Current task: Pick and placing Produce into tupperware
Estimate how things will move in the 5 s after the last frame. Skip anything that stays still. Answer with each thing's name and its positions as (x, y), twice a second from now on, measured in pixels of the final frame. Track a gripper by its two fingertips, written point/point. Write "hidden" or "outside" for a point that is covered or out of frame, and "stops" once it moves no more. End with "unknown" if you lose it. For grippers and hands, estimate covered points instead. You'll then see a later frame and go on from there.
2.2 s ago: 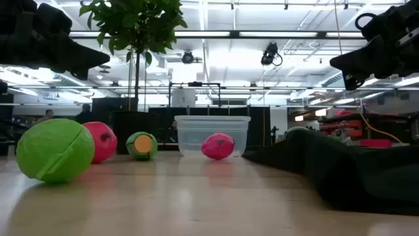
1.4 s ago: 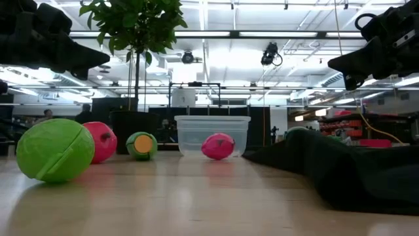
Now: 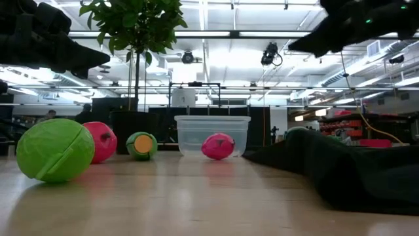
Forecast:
robot's right gripper: (287, 51)/(286, 52) (276, 69)/(276, 69) (276, 103)/(275, 103) (283, 101)/(278, 106) (300, 133)/(291, 133) (302, 148)/(293, 144) (299, 152)/(290, 148) stops

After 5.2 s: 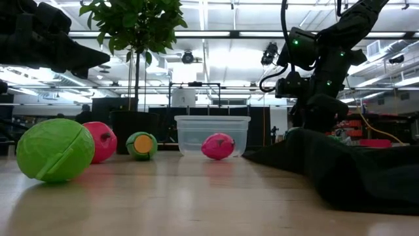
green striped toy watermelon: (298, 140) (279, 115) (262, 96) (245, 83) (228, 88) (209, 99) (203, 113) (200, 116) (197, 115) (194, 114) (195, 128)
robot's right gripper: (298, 152)/(291, 150) (281, 132)/(275, 132) (253, 94)/(251, 95) (237, 84)/(239, 87) (223, 91)/(226, 94) (199, 100)/(203, 104) (194, 116)/(199, 119) (189, 114)/(194, 118) (187, 112)/(191, 117) (186, 112)/(190, 117) (187, 129)/(191, 132)

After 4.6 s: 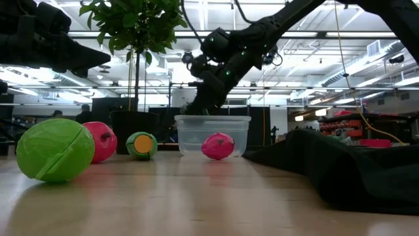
green striped toy watermelon: (193, 114) (195, 129) (195, 137) (194, 140) stops
robot's right gripper: (187, 117)/(191, 121) (187, 129)/(191, 132) (186, 128)/(191, 131) (182, 116)/(187, 121) (195, 104)/(198, 110) (230, 87)/(228, 98) (236, 28)/(232, 52) (267, 61)/(259, 78) (296, 80)/(292, 96) (286, 96)/(284, 107) (261, 78)/(253, 82)

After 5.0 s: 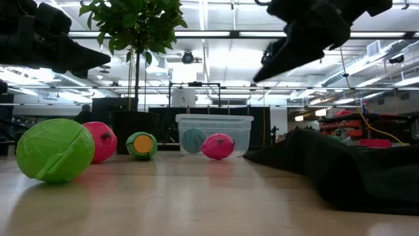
robot's right gripper: (261, 78)/(253, 82) (236, 94)/(226, 90) (235, 110)/(214, 104) (230, 123)/(210, 109) (230, 142)/(209, 127) (225, 145)/(204, 130) (224, 155)/(203, 139) (226, 156)/(206, 141) (227, 156)/(209, 142) stops

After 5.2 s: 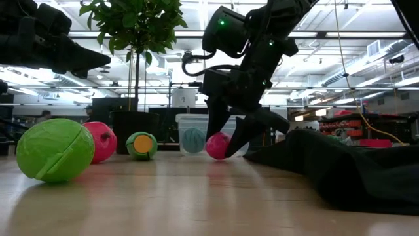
pink toy dragon fruit: (219, 146) (212, 124) (205, 103) (204, 94) (212, 102) (213, 104) (214, 107) (219, 117) (221, 123) stops
robot's right gripper: (226, 156)/(209, 143) (218, 137)/(202, 123) (195, 93)/(185, 82) (208, 102)/(201, 94) (212, 107)/(207, 101) (212, 107)/(209, 104) (213, 110)/(210, 109) (219, 120)/(216, 119) (217, 125)/(216, 124) stops

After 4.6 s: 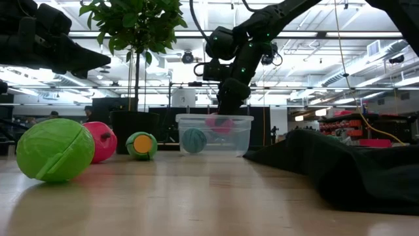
pink toy dragon fruit: (220, 123) (220, 126) (220, 129) (223, 135) (225, 140) (227, 144) stops
robot's right gripper: (216, 124)/(215, 124) (217, 126)/(217, 126) (215, 128)/(216, 128) (215, 128)/(215, 128) (214, 128)/(214, 127) (215, 128)/(215, 127) (213, 110)/(212, 111) (248, 97)/(239, 104) (283, 100)/(267, 101) (310, 124)/(294, 118) (321, 114)/(308, 108)

